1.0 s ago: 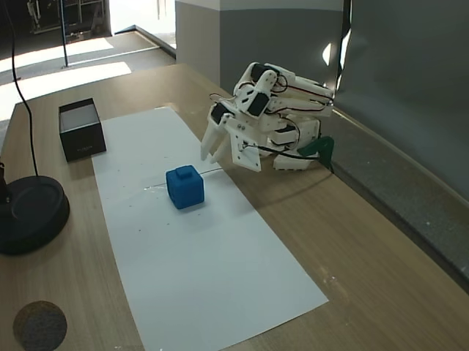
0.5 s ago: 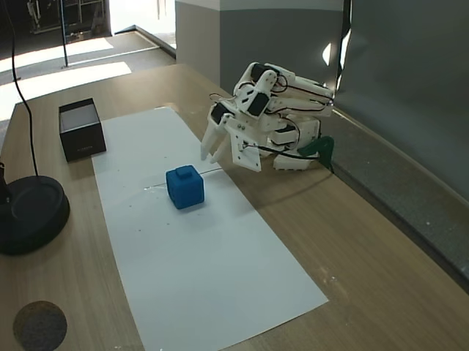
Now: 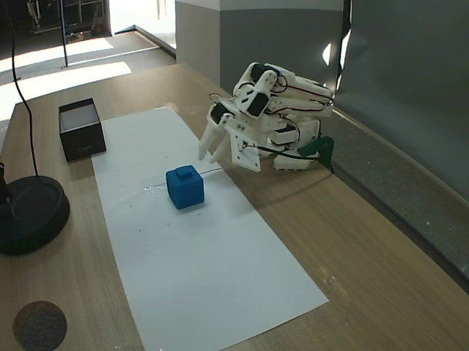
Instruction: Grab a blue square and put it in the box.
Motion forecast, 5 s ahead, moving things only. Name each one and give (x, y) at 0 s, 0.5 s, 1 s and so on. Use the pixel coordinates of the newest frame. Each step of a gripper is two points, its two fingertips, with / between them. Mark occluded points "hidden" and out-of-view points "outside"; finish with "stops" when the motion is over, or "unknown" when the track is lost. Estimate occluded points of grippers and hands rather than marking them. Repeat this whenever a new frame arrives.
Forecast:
blue cube: (185, 187) (185, 187) (185, 187) (185, 187) (185, 187) (179, 180) (168, 168) (113, 93) (84, 52) hidden (77, 133)
gripper: (208, 163)/(202, 160) (195, 135)/(174, 117) (210, 133)/(177, 126) (214, 166)/(179, 175) (202, 173)/(161, 182) (201, 175)/(163, 184) (200, 186)/(182, 191) (105, 88)/(88, 78) (85, 82)/(75, 73) (86, 110)/(69, 98) (94, 86)/(84, 79)

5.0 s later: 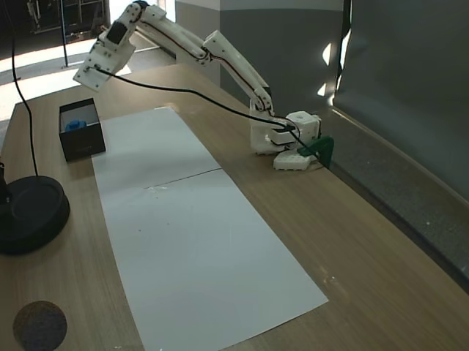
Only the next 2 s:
gripper: (94, 86)/(84, 79) outside (222, 45)/(222, 45) (201, 87)/(201, 87) (191, 155)/(191, 155)

